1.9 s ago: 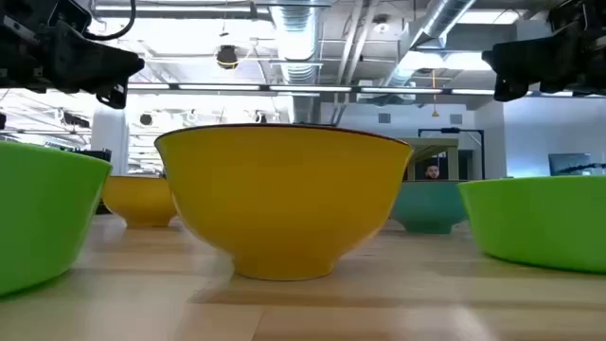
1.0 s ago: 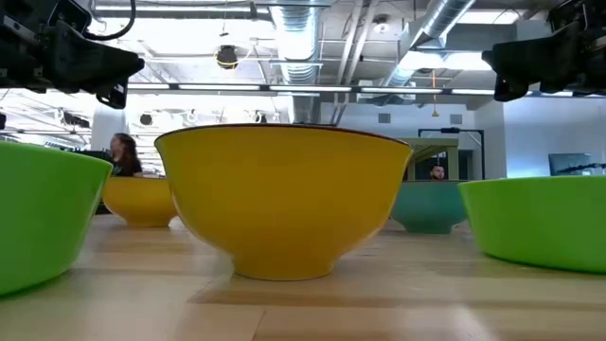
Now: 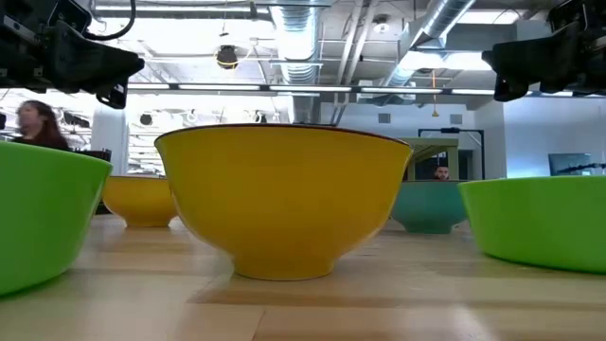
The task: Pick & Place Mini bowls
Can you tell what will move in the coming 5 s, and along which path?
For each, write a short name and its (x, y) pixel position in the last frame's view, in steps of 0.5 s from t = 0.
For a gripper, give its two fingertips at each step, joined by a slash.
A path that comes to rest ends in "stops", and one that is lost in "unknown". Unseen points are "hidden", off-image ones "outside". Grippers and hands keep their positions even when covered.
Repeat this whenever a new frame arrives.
yellow mini bowl: (145, 201) (145, 201) (145, 201) (145, 201) (145, 201) (145, 201) (145, 201) (145, 201) (145, 201) (145, 199) (145, 184)
robot's left gripper: (141, 65)/(136, 62) (141, 65)/(136, 62) (141, 65)/(136, 62) (141, 65)/(136, 62) (141, 65)/(136, 62) (141, 59)/(137, 54) (154, 35)/(147, 26) (193, 86)/(187, 75) (146, 162)/(144, 155) (146, 195)/(142, 194) (150, 196)/(149, 196)
robot's right gripper: (490, 53)/(481, 58) (490, 53)/(481, 59) (490, 53)/(481, 58) (490, 53)/(481, 59) (490, 53)/(481, 58) (492, 39)/(482, 47) (491, 20)/(480, 29) outside/(448, 19) (427, 38)/(413, 56) (422, 39)/(408, 57) (422, 41)/(409, 59)

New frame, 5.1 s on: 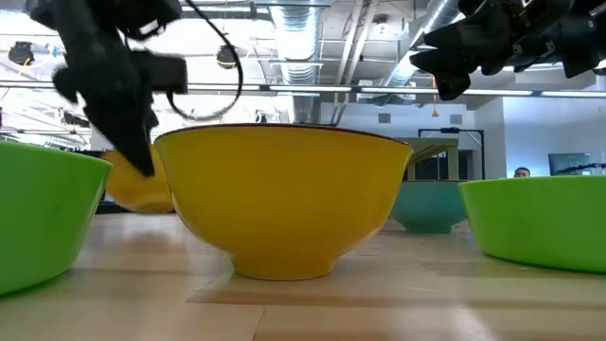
yellow mini bowl: (145, 180) (189, 85) (261, 55) (288, 101) (284, 115) (285, 119) stops
robot's left gripper: (153, 173)/(152, 173) (201, 77)/(201, 77) (267, 56)/(266, 55) (283, 114)/(282, 114) (276, 125)/(275, 126) (280, 126)/(278, 127) (287, 93)/(283, 97) (241, 38)/(236, 32) (198, 62)/(192, 57) (193, 61)/(187, 53) (194, 64)/(188, 57)
robot's right gripper: (422, 40)/(409, 58) (420, 42)/(407, 60) (411, 53)/(402, 68) (409, 56)/(400, 71) (411, 65)/(402, 80) (412, 67)/(403, 81) (410, 61)/(400, 73) (369, 74)/(360, 87) (292, 128)/(287, 138) (267, 200)/(266, 200) (274, 196)/(274, 196)

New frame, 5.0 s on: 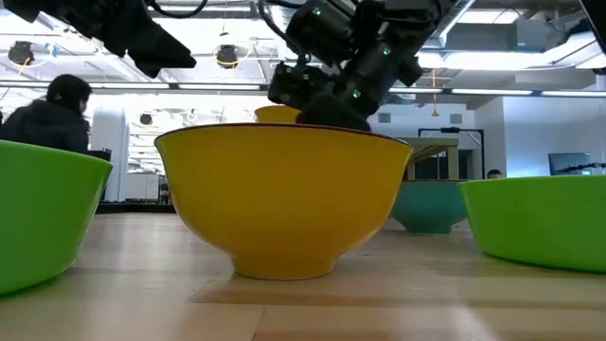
green mini bowl: hidden (325, 69) (353, 87) (363, 106) (362, 116) (362, 119) (356, 116) (353, 121) (350, 125) stops
robot's right gripper: (274, 196)/(274, 196) (305, 53)/(305, 54) (347, 70)/(347, 70) (352, 108)/(352, 108) (348, 109)/(348, 109) (349, 113)/(349, 113) (343, 109)/(343, 109) (338, 126)/(338, 126) (339, 125)/(340, 126) (337, 105)/(340, 107) (377, 70)/(378, 78)

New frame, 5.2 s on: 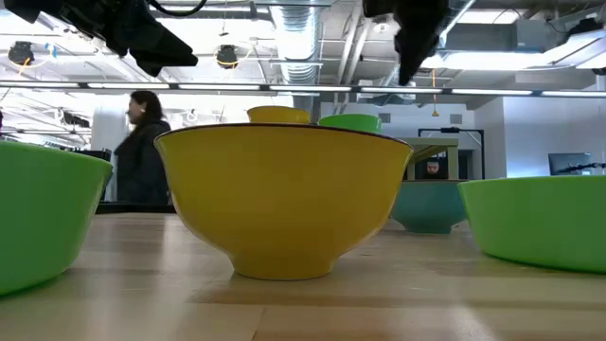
teal mini bowl: (428, 206) (428, 206) (428, 206) (428, 206) (429, 167) (430, 119) (426, 112) (420, 116) (415, 120) stops
robot's right gripper: (402, 78)/(402, 87) (425, 132)/(425, 139) (420, 162)/(420, 168) (422, 181)/(422, 186) (428, 219)/(427, 218) (422, 131)/(422, 131) (420, 61)/(420, 62) (415, 111)/(415, 111) (413, 128)/(413, 128) (413, 129)/(412, 128) (406, 86)/(404, 87)

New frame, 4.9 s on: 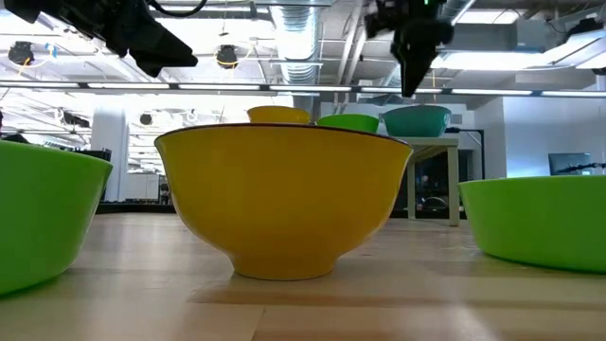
yellow mini bowl: hidden hidden hidden hidden hidden hidden hidden (294, 138) (284, 129) (280, 125) (271, 88)
robot's left gripper: (196, 62)/(190, 55) (196, 63)/(190, 55) (196, 62)/(190, 55) (196, 61)/(191, 54) (198, 58)/(193, 50) outside (260, 83)/(249, 79) (258, 124)/(245, 121) (254, 132)/(248, 131) (248, 131)/(247, 131) (259, 58)/(259, 58)
robot's right gripper: (406, 98)/(404, 98) (462, 76)/(458, 82) (561, 142)/(555, 147) (585, 196)/(580, 196) (569, 191)/(567, 192) (415, 84)/(414, 84) (359, 148)/(358, 148) (330, 131)/(330, 131) (322, 120)/(321, 119) (321, 107)/(311, 109) (385, 44)/(376, 50)

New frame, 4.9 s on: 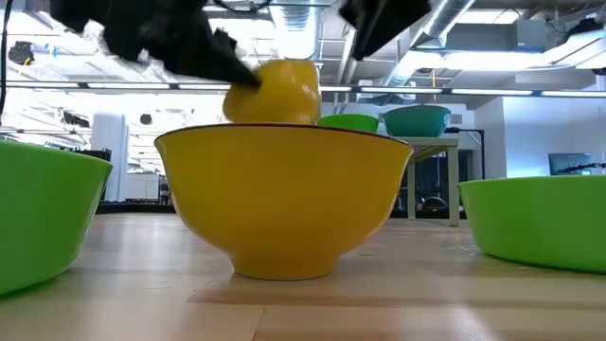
yellow mini bowl: (273, 97) (264, 51) (266, 95) (269, 102) (271, 113) (272, 115) (272, 115) (272, 115) (288, 114) stops
robot's left gripper: (260, 83)/(260, 83) (266, 37)/(266, 37) (271, 84)/(271, 84) (273, 94)/(273, 94) (277, 92)/(278, 94) (280, 76)/(281, 77) (210, 84)/(210, 84) (236, 130)/(236, 130) (255, 126)/(255, 126) (248, 132)/(249, 132) (233, 73)/(233, 73)
robot's right gripper: (367, 53)/(357, 57) (406, 41)/(397, 47) (391, 78)/(385, 81) (386, 79)/(381, 82) (384, 77)/(379, 80) (384, 77)/(379, 79) (384, 76)/(380, 80) (384, 76)/(380, 80) (383, 76)/(378, 78) (383, 75)/(379, 79) (400, 96)/(391, 105)

